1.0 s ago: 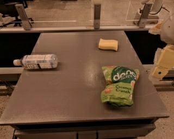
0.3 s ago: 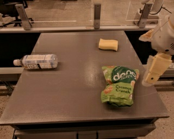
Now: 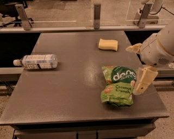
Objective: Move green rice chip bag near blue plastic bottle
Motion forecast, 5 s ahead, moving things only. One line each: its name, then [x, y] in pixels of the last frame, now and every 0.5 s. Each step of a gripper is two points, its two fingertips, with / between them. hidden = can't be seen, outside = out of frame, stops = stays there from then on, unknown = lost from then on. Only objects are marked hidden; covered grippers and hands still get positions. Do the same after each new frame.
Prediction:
green rice chip bag: [120, 86] [122, 86] [123, 87] [122, 89] [120, 90] [119, 88] [117, 78] [115, 68] [110, 46] [111, 36] [100, 30]
robot gripper: [126, 49]/[136, 94] [115, 58]/[133, 106] [110, 61]/[133, 110] [109, 66]/[130, 108] [109, 72]/[129, 106] [110, 73]/[128, 102] [110, 65]/[125, 89] [109, 57]/[123, 77] [106, 35]/[117, 56] [107, 22]/[118, 45] [96, 17]/[106, 39]

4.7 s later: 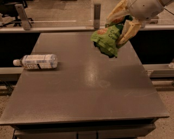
green rice chip bag: [111, 36] [94, 27] [77, 18] [57, 16] [45, 18] [43, 26] [43, 32] [45, 37] [46, 43] [45, 43] [45, 43]
robot gripper: [107, 23]/[118, 45] [90, 14]/[101, 36] [73, 6]/[84, 27] [53, 5]/[64, 24] [39, 9]/[50, 26] [37, 16]/[48, 32] [37, 23]/[48, 37] [38, 29]/[49, 43] [39, 36]/[51, 48] [37, 34]/[50, 49] [32, 29]/[50, 50]

